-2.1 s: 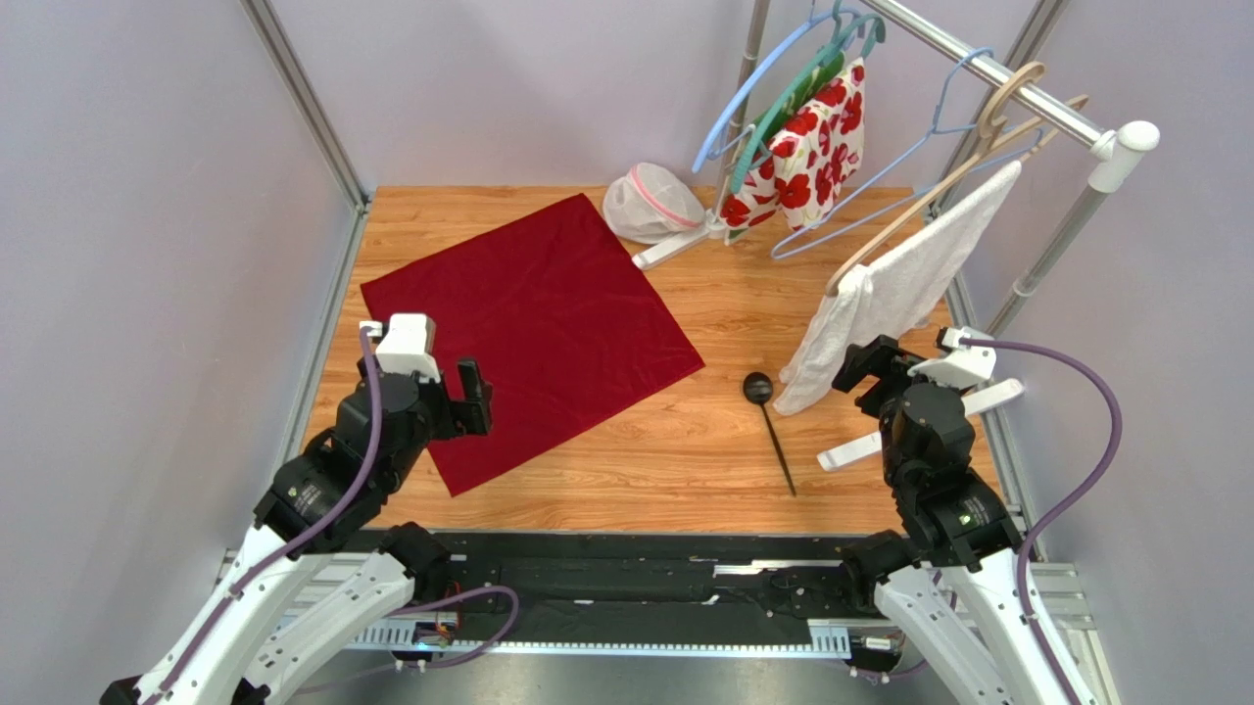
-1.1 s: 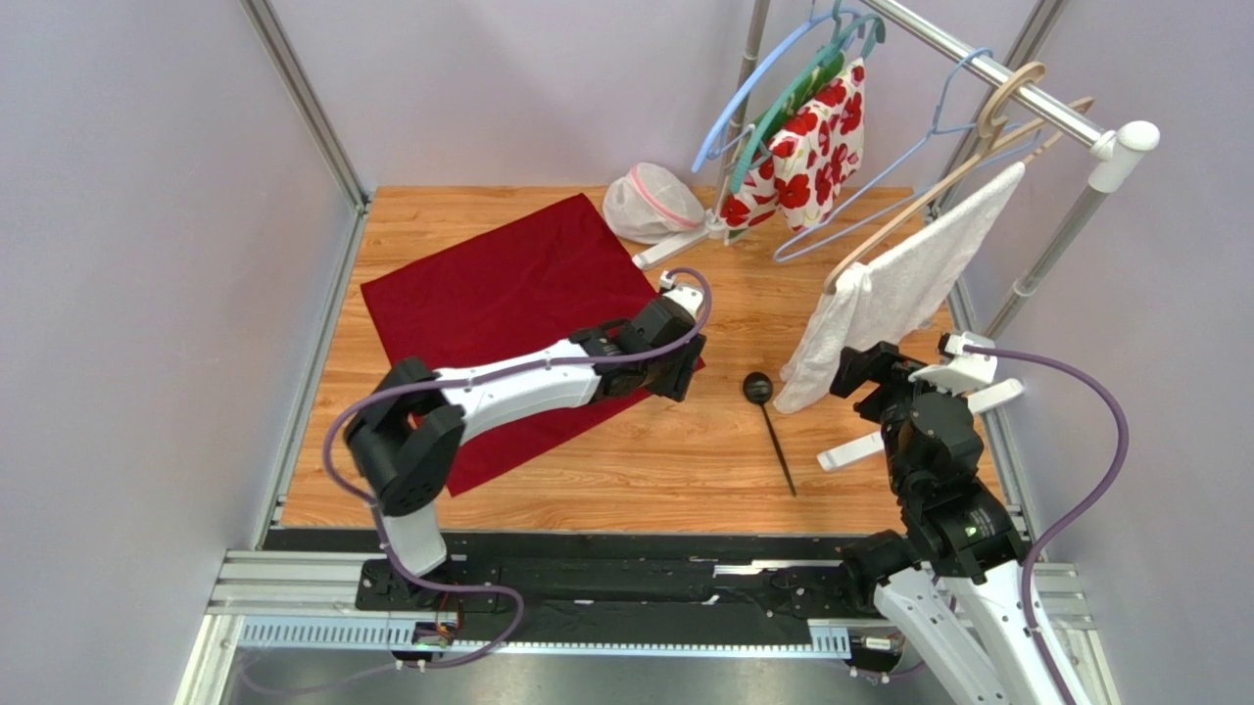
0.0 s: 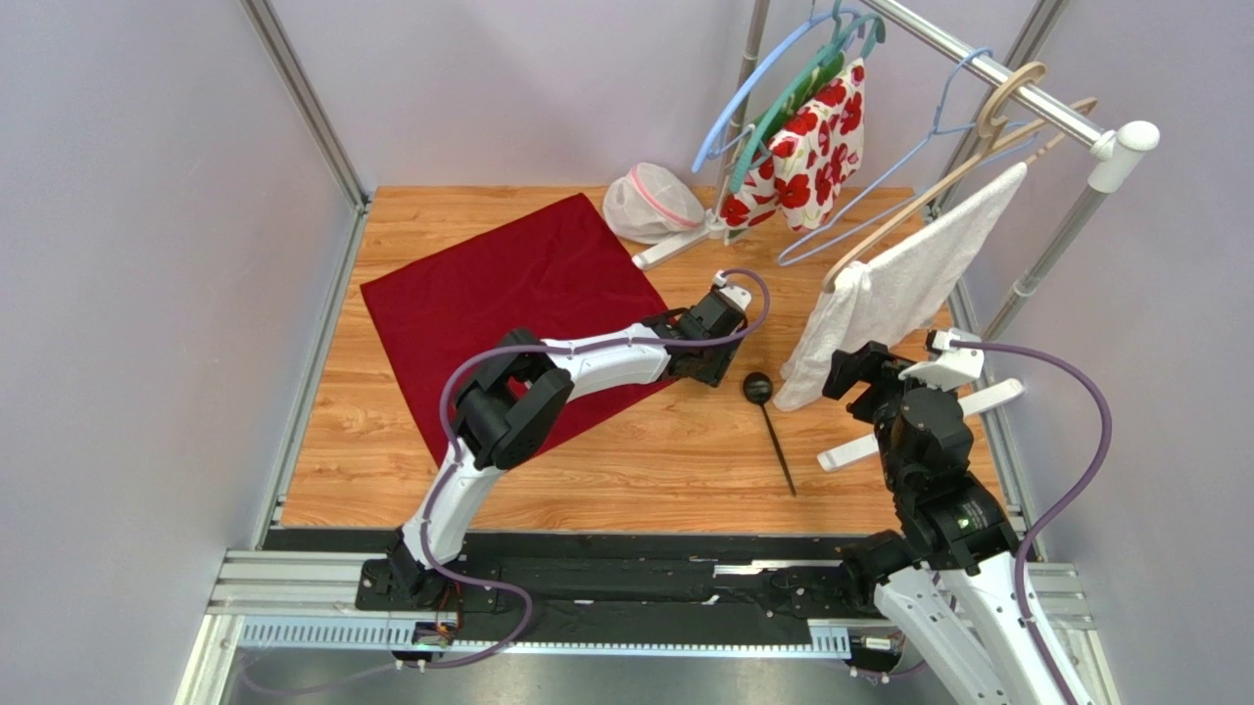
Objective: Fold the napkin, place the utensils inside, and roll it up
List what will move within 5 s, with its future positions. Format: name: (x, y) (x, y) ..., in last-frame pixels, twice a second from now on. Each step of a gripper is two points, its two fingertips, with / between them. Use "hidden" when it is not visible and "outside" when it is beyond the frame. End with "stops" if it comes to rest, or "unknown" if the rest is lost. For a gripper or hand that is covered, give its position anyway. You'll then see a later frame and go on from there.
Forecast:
dark red napkin: (527, 337) (529, 337) (527, 339) (517, 347) (503, 350) (486, 344) (475, 340) (467, 336) (460, 333) stops
robot's left gripper: (694, 358)/(715, 369) (701, 354)/(707, 357) (691, 355)/(691, 355) (681, 390)/(681, 390) (596, 316)/(596, 316) (490, 310)/(490, 310) (447, 286)/(447, 286) (428, 284)/(428, 284) (414, 273)/(414, 273) (398, 261)/(398, 261) (390, 266)/(390, 266)
robot's right gripper: (838, 354)/(887, 371) (834, 354)/(883, 371) (834, 354)/(883, 371) (833, 354)/(883, 371) (834, 355)/(884, 371) (803, 355)/(850, 367) (805, 347)/(852, 359) (808, 354)/(855, 366) stops

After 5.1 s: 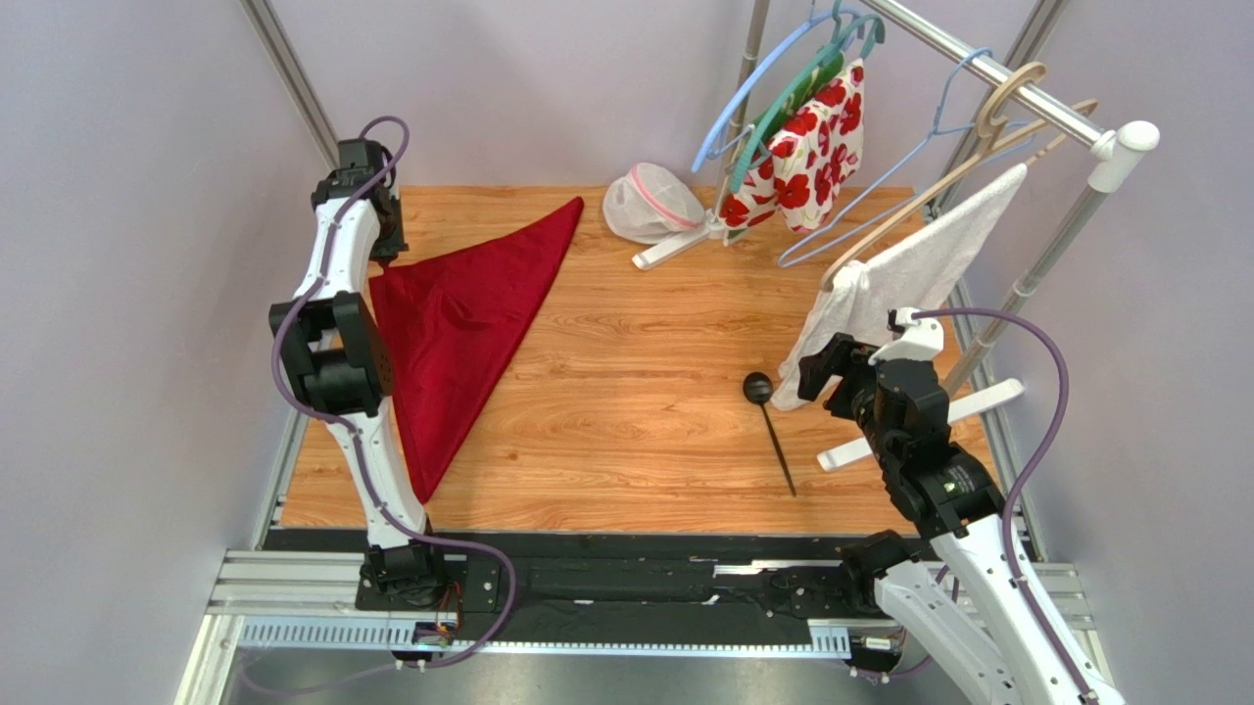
robot's left gripper: (385, 260)/(385, 260) (386, 271)/(386, 271) (381, 263)/(381, 263) (360, 259)/(392, 258) (366, 248)/(402, 243) (512, 287)/(546, 287) (423, 286)/(463, 282) (417, 304)/(453, 297) stops
robot's right gripper: (804, 361)/(852, 373) (803, 362)/(850, 374) (798, 364)/(846, 375) (797, 362)/(844, 374) (793, 368)/(835, 378) (740, 389)/(777, 391) (733, 409)/(770, 407) (677, 386)/(711, 380) (529, 409)/(551, 408) (492, 403)/(507, 408) (480, 394)/(490, 398)

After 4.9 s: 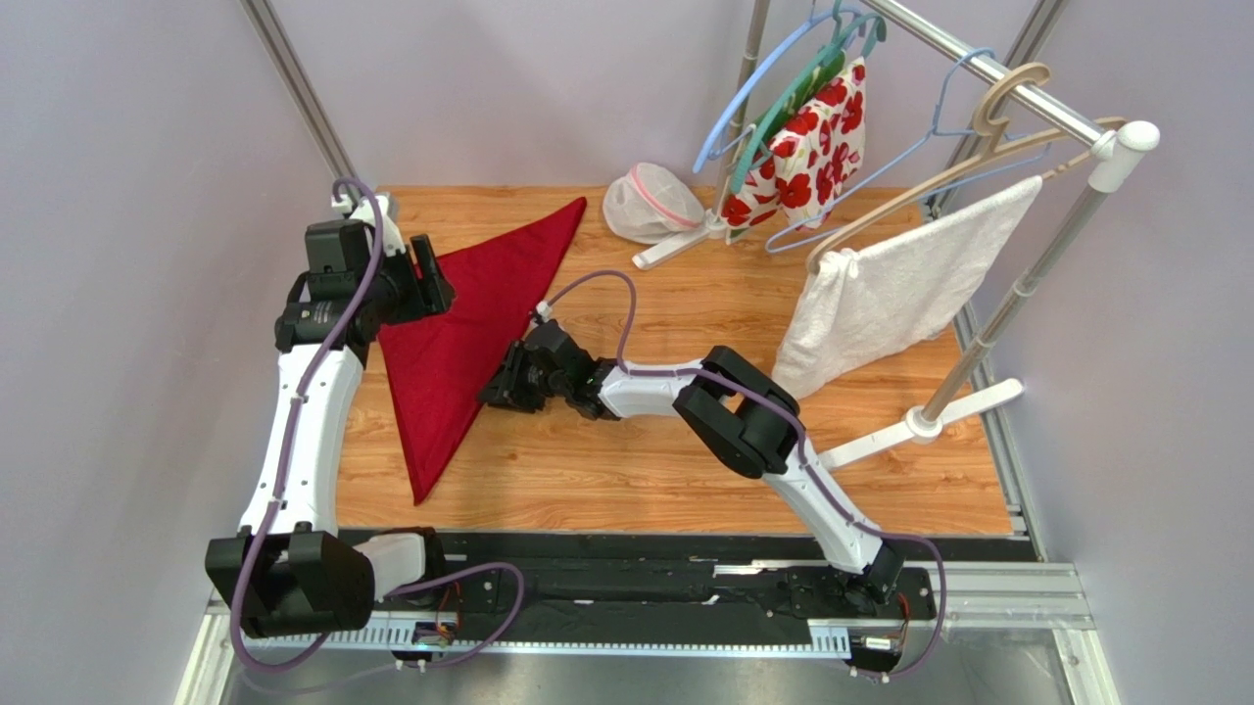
dark red napkin: (455, 327) (455, 327) (471, 330) (520, 343) (561, 366) (576, 374) stops
robot's left gripper: (416, 299)/(452, 291) (411, 297)/(445, 287) (412, 295)/(445, 284) (426, 301)/(457, 290) (466, 344)/(495, 336) (440, 374)/(461, 363) (453, 387)/(467, 378) (456, 388)/(467, 381) (456, 388)/(456, 388) (455, 384)/(455, 384) (449, 372)/(449, 372)
robot's right gripper: (481, 395)/(492, 399) (475, 393)/(482, 396) (495, 394)/(495, 394) (577, 389)/(577, 389) (640, 416)/(640, 416) (646, 413)/(664, 412) (649, 399)/(667, 397) (656, 402)/(674, 401) stops

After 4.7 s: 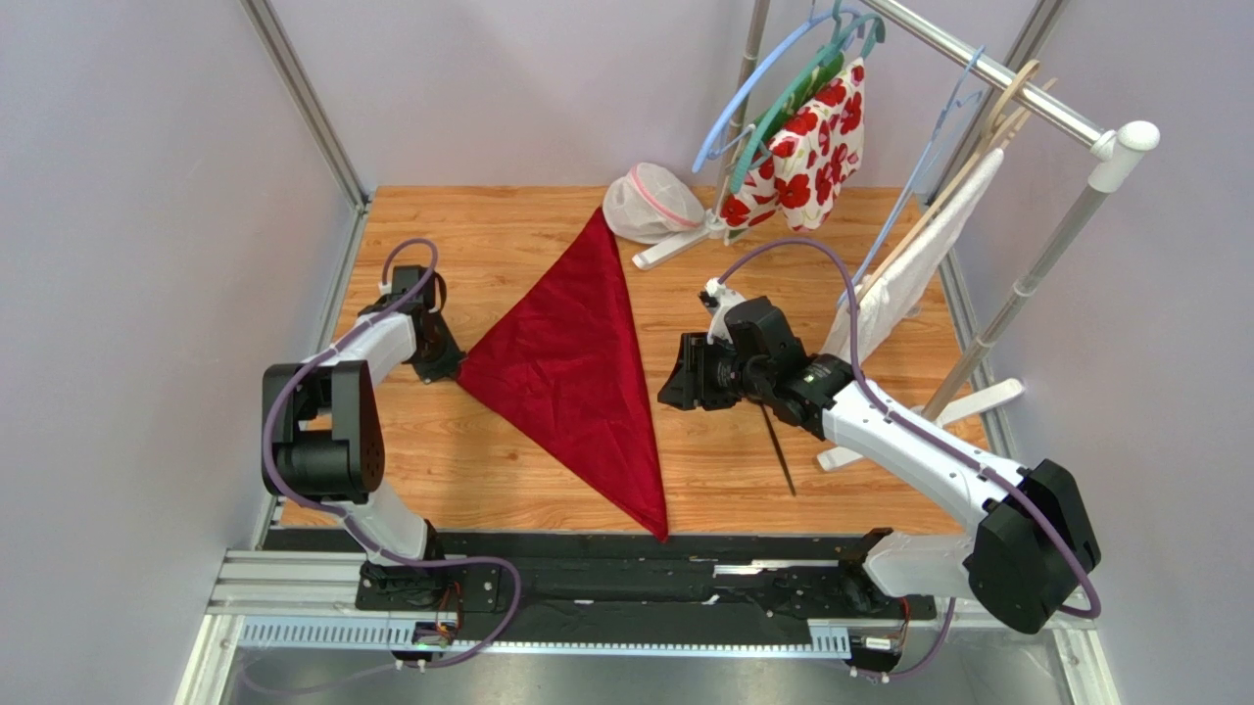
black spoon: (770, 421) (770, 421) (770, 421) (770, 421) (770, 421) (760, 420) (711, 391) (646, 364) (617, 359) stops
robot's left gripper: (453, 376)/(453, 376) (449, 376)/(449, 376) (447, 373)/(447, 373) (430, 374)/(457, 361) (404, 284)/(437, 272) (401, 267)/(434, 257) (407, 280)/(438, 272) stops
robot's right gripper: (661, 397)/(680, 395) (661, 399)/(680, 397) (702, 408)/(731, 406) (769, 420)/(799, 423) (767, 435)/(790, 434) (766, 435)/(770, 435) (721, 428)/(721, 428) (637, 373)/(638, 373) (619, 371)/(619, 371) (615, 366)/(615, 366) (609, 363)/(621, 362)

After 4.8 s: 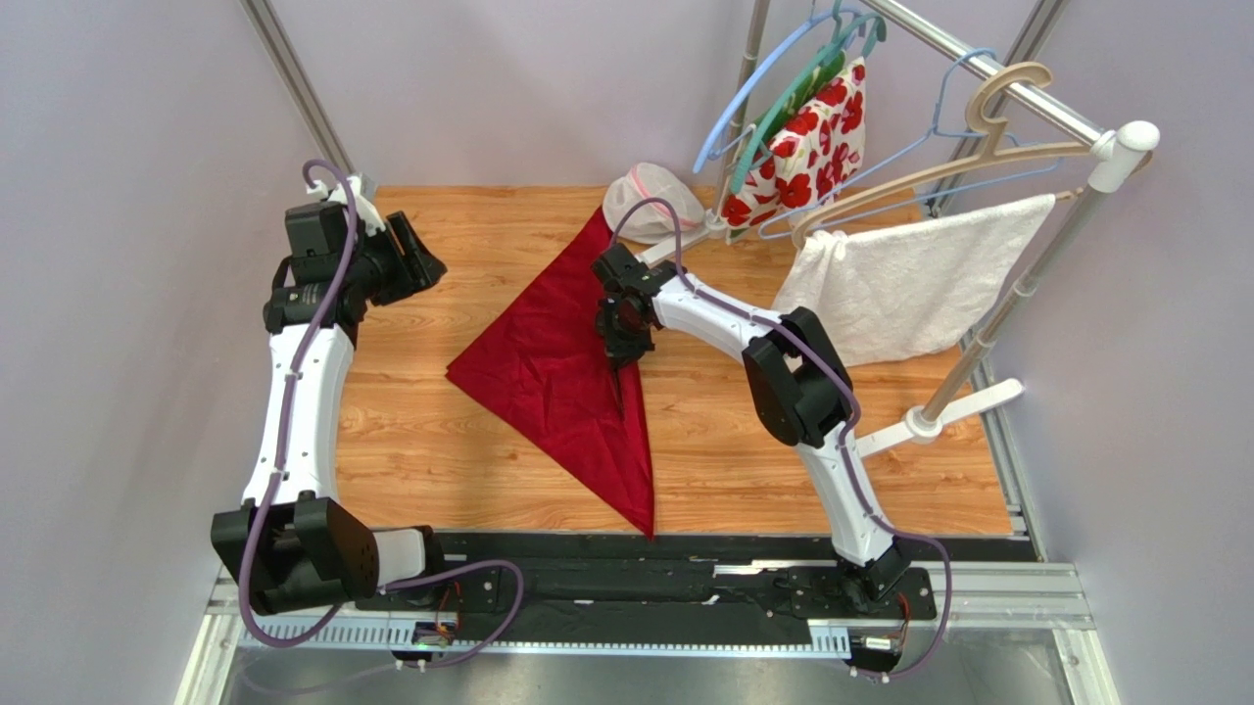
dark red napkin: (566, 370) (566, 370) (566, 370) (566, 370) (566, 370) (566, 370) (566, 370) (566, 366) (562, 354) stops
robot's right gripper: (616, 364)/(616, 364) (597, 365)/(617, 361) (657, 473)/(680, 470) (644, 507)/(663, 509) (650, 521)/(662, 523) (644, 526)/(655, 527) (648, 528)/(649, 528) (646, 505)/(646, 505) (623, 392)/(623, 392) (618, 355)/(618, 355) (613, 336)/(613, 336)

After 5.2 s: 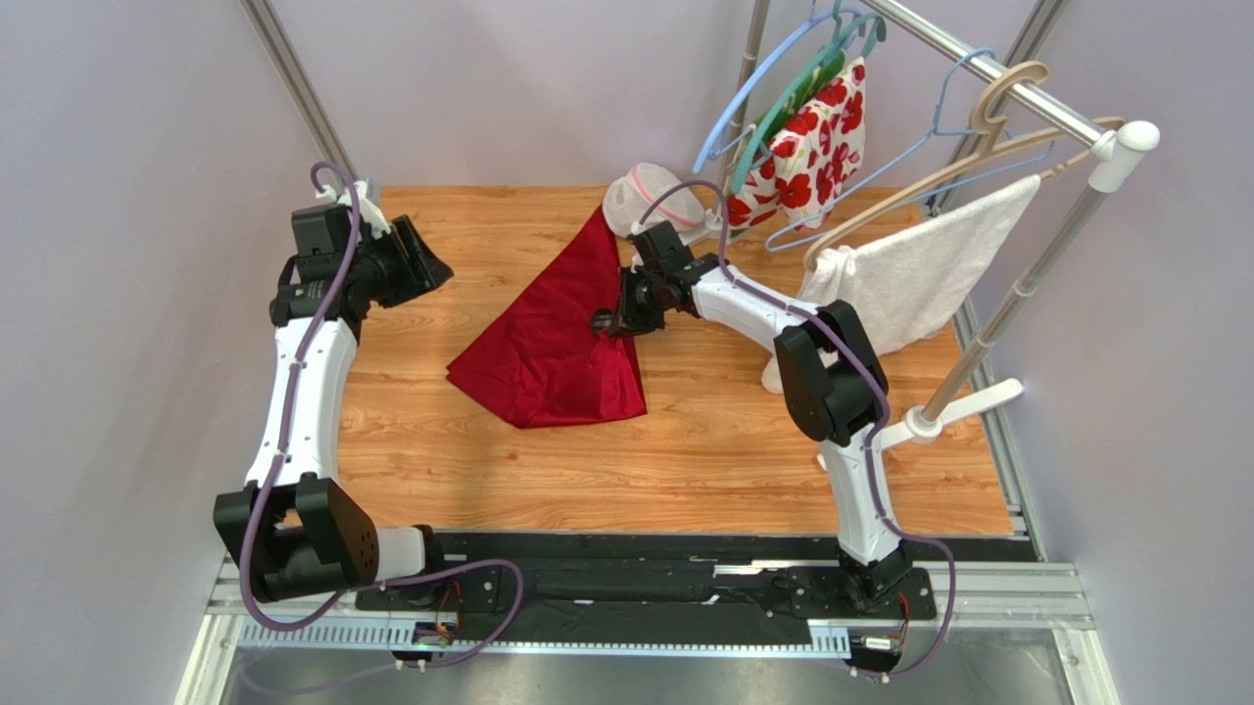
dark red napkin: (560, 343) (560, 343) (560, 343) (560, 343) (560, 343) (560, 343) (553, 345) (512, 382) (496, 397) stops
black spoon: (611, 354) (611, 354) (611, 354) (611, 354) (611, 354) (611, 354) (604, 358) (554, 409) (533, 430) stops
thin blue wire hanger: (919, 166) (919, 166) (919, 167) (919, 168) (919, 168) (919, 168) (919, 168) (919, 168) (919, 168) (963, 159) (910, 178)
robot's right gripper: (612, 333)/(612, 333) (595, 318)/(617, 322) (605, 331)/(635, 334) (630, 368)/(654, 371) (631, 369)/(648, 371) (632, 376)/(637, 377) (624, 384)/(624, 384) (558, 448)/(558, 448) (531, 450)/(554, 457) (655, 326)/(672, 332) (626, 297)/(644, 305)

